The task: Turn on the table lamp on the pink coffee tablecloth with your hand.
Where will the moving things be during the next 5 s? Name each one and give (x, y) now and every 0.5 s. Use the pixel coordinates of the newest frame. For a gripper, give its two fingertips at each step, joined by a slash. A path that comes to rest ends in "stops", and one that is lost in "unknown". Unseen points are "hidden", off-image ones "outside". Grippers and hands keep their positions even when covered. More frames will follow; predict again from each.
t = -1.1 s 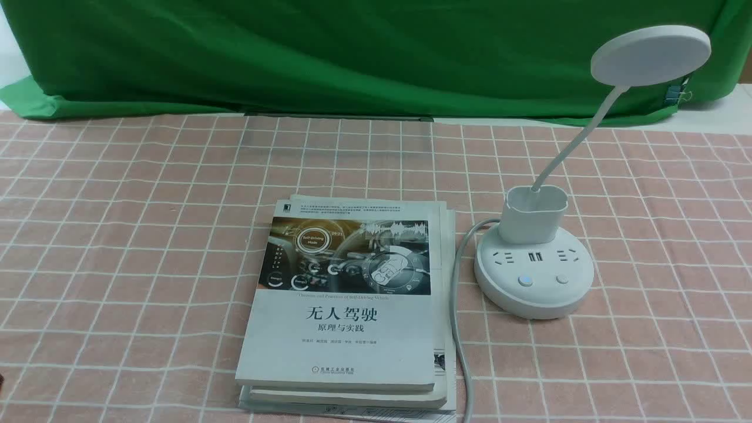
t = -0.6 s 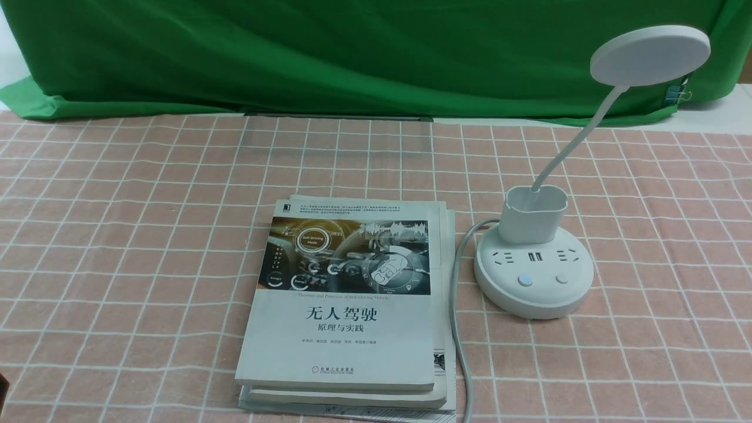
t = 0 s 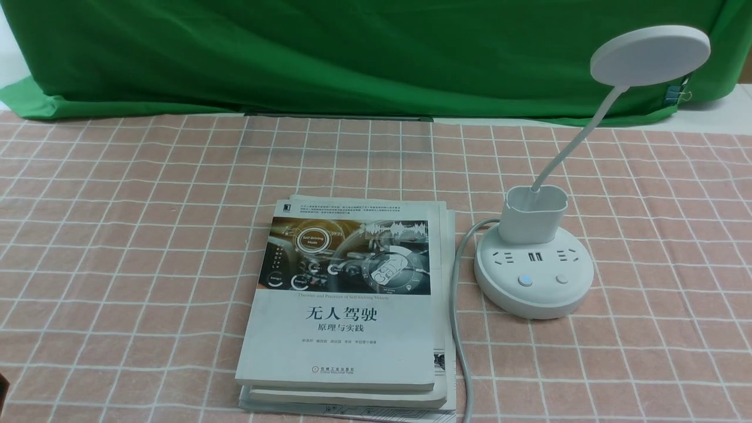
robot's right gripper: outside outside outside (721, 318)/(729, 318) (596, 292)/(599, 291) (558, 274)/(561, 274) (554, 272)/(556, 272) (555, 265)/(557, 264) (565, 264)/(568, 264) (564, 265)/(566, 264) (560, 275)/(563, 274)

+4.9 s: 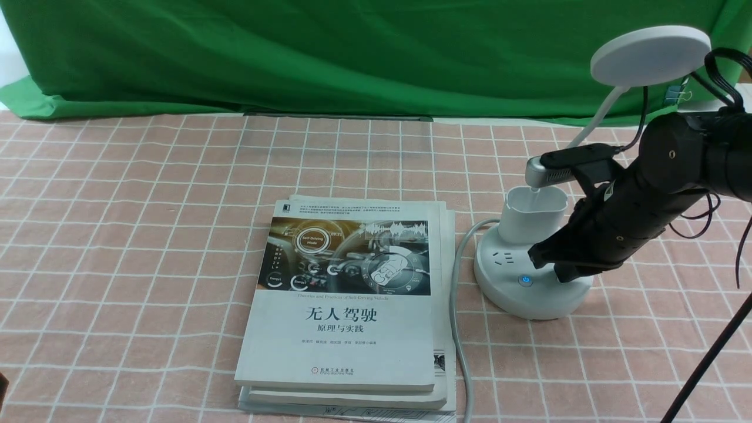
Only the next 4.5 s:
robot's right gripper: (560, 275)/(563, 274) (589, 249)/(592, 248) (678, 315)/(681, 314) outside outside outside outside outside outside outside

